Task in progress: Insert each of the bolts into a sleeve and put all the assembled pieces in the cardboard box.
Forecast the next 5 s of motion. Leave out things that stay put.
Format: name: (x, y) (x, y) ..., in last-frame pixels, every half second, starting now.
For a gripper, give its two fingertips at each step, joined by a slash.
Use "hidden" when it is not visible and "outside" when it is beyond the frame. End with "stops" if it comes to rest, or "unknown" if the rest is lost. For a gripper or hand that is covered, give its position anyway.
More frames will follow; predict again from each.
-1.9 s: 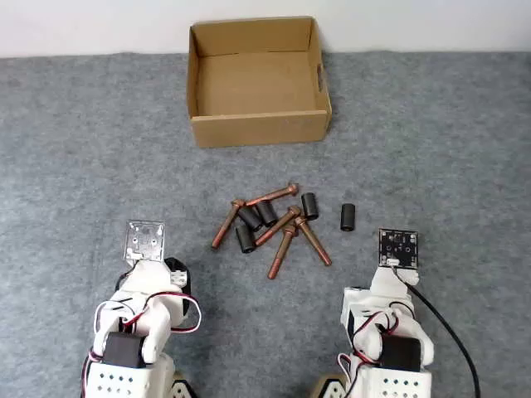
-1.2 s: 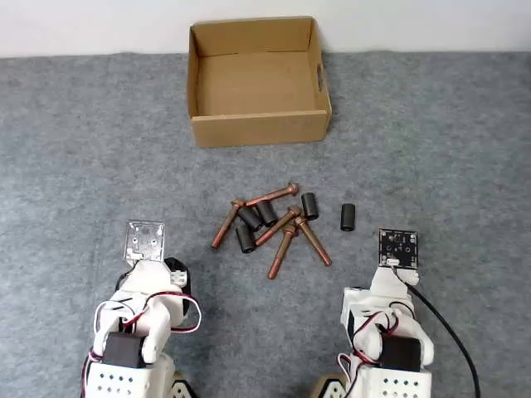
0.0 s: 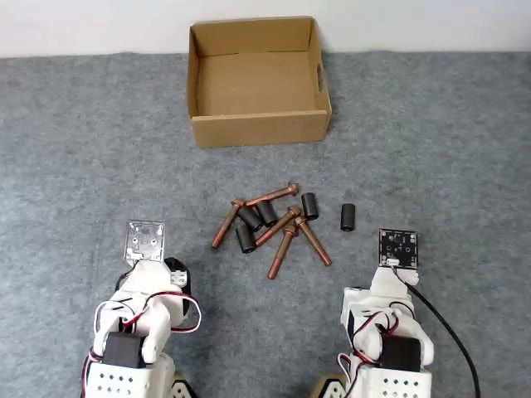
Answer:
black sleeve: (348, 217) (348, 217) (348, 217) (348, 217) (348, 217) (348, 217) (348, 217) (347, 217) (347, 221) (363, 236) (394, 251)
right gripper: (365, 292)/(373, 292) (364, 291)/(373, 291) (363, 285)/(375, 284) (362, 252)/(384, 250) (354, 230)/(377, 227) (344, 210)/(367, 206) (338, 216)/(361, 212) (334, 221)/(356, 217) (339, 226)/(355, 223) (354, 236)/(372, 236) (386, 250)/(405, 253)

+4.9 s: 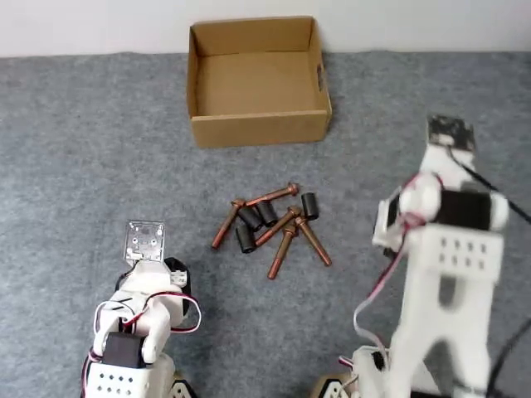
black sleeve: (393, 248) (397, 264) (401, 275) (401, 273) (401, 273) (401, 273) (401, 273) (401, 273) (403, 270) (405, 269) (348, 247)
copper bolt: (227, 223) (227, 223) (227, 223) (227, 223) (227, 223) (227, 222) (226, 222) (222, 221) (210, 231) hidden (192, 221)
left gripper: (167, 261)/(173, 261) (161, 249)/(168, 249) (141, 233)/(163, 237) (173, 219)/(193, 226) (208, 211)/(227, 221) (214, 211)/(230, 218) (220, 211)/(232, 216) (220, 210)/(231, 216) (212, 214)/(224, 222) (187, 221)/(202, 228) (177, 210)/(194, 212)
right gripper: (385, 247)/(404, 250) (388, 262)/(408, 266) (391, 273)/(411, 278) (390, 271)/(411, 277) (390, 271)/(411, 277) (390, 271)/(411, 277) (390, 271)/(411, 277) (390, 271)/(411, 277) (392, 268)/(414, 275) (393, 266)/(416, 274) (336, 248)/(359, 246)

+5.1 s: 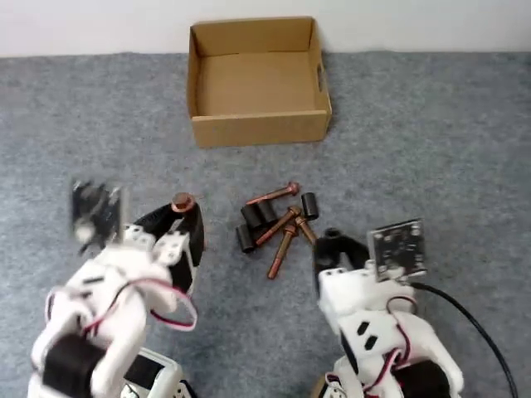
black sleeve: (334, 242) (295, 263) (274, 261) (274, 256) (274, 257) (273, 259) (281, 255) (288, 250) (331, 221) hidden hidden
copper bolt: (192, 221) (215, 227) (224, 230) (231, 232) (244, 240) (259, 252) (272, 250) (286, 248) (331, 218) (344, 143) (324, 72)
left gripper: (176, 207)/(194, 207) (193, 216)/(214, 214) (200, 220)/(222, 217) (207, 220)/(228, 218) (221, 229)/(243, 230) (241, 243)/(262, 249) (219, 233)/(235, 237) (197, 223)/(207, 225) (171, 241)/(179, 242) (163, 251)/(170, 252) (163, 251)/(170, 252)
right gripper: (322, 243)/(345, 240) (283, 267)/(304, 256) (263, 268)/(282, 251) (261, 263)/(280, 244) (261, 263)/(280, 244) (261, 265)/(280, 246) (268, 261)/(288, 243) (275, 256)/(297, 239) (318, 222)/(341, 215) (332, 146)/(354, 144) (315, 76)/(333, 73)

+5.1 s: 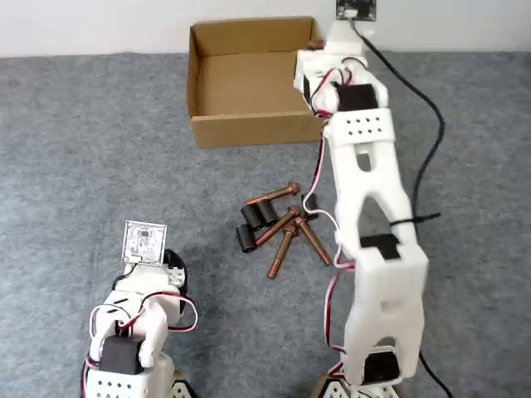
copper bolt: (319, 59) (296, 93) hidden hidden hidden hidden (297, 110) stops
black sleeve: (309, 206) (309, 206) (309, 206) (309, 206) (309, 206) (309, 206) (309, 206) (309, 206) (309, 206) (313, 205) (318, 189)
right gripper: (311, 64)/(329, 61) (290, 99)/(305, 95) (289, 105)/(307, 100) (288, 112)/(309, 106) (288, 125)/(311, 118) (293, 164)/(316, 159) (299, 204)/(320, 199) (299, 205)/(320, 200) (299, 204)/(319, 201) (304, 206)/(321, 203) (309, 190)/(327, 187)

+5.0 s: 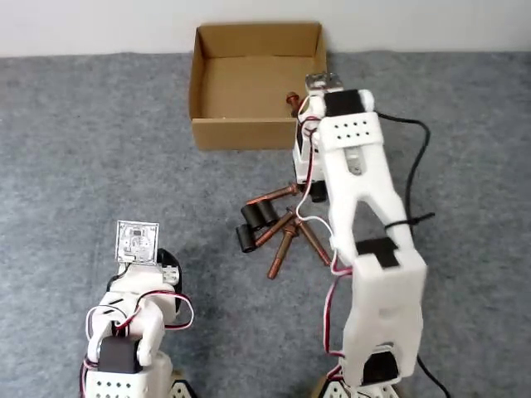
black sleeve: (318, 189) (346, 221) hidden (387, 272) (387, 272) (387, 272) (387, 272) (387, 272) (387, 272) (387, 272) (362, 266)
copper bolt: (282, 251) (282, 251) (282, 251) (282, 251) (282, 251) (282, 251) (282, 251) (275, 253) (285, 253) (267, 259) (261, 246)
left gripper: (156, 250)/(163, 251) (156, 250)/(163, 251) (160, 235)/(172, 236) (194, 232)/(213, 238) (241, 235)/(261, 245) (265, 231)/(285, 241) (276, 238)/(295, 247) (272, 241)/(284, 246) (285, 238)/(298, 245) (269, 240)/(283, 248) (256, 236)/(272, 243)
right gripper: (309, 190)/(327, 187) (337, 221)/(356, 220) (374, 260)/(395, 264) (376, 272)/(397, 277) (376, 271)/(397, 276) (376, 271)/(397, 276) (376, 271)/(397, 276) (376, 271)/(397, 276) (376, 271)/(397, 276) (376, 271)/(397, 276) (348, 266)/(373, 268)

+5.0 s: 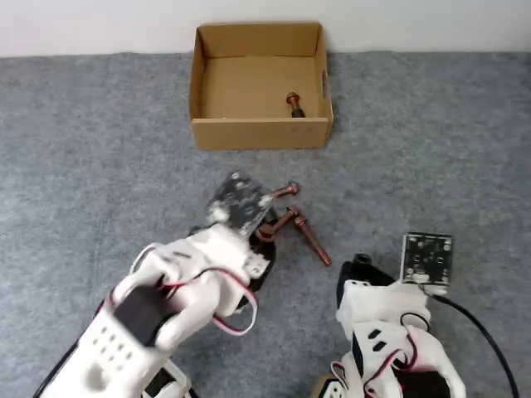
black sleeve: (362, 266) (310, 267) (283, 278) (275, 270) (275, 273) (275, 274) (276, 274) (286, 261) (317, 209) hidden hidden
copper bolt: (261, 246) (241, 247) (240, 240) (248, 244) (260, 263) (263, 269) (274, 270) (284, 257) (317, 206) (330, 117) (310, 79)
left gripper: (256, 236)/(272, 243) (233, 240)/(250, 248) (223, 229)/(245, 229) (231, 232)/(251, 235) (246, 259)/(266, 265) (251, 265)/(270, 274) (251, 264)/(269, 280) (216, 249)/(225, 257) (185, 254)/(192, 258) (161, 258)/(168, 259) (158, 259)/(164, 260)
right gripper: (348, 266)/(373, 268) (298, 269)/(322, 263) (270, 284)/(291, 268) (262, 277)/(281, 260) (263, 279)/(281, 261) (264, 281)/(281, 261) (265, 279)/(283, 259) (274, 266)/(294, 248) (304, 210)/(327, 202) (320, 121)/(341, 118) (302, 84)/(320, 80)

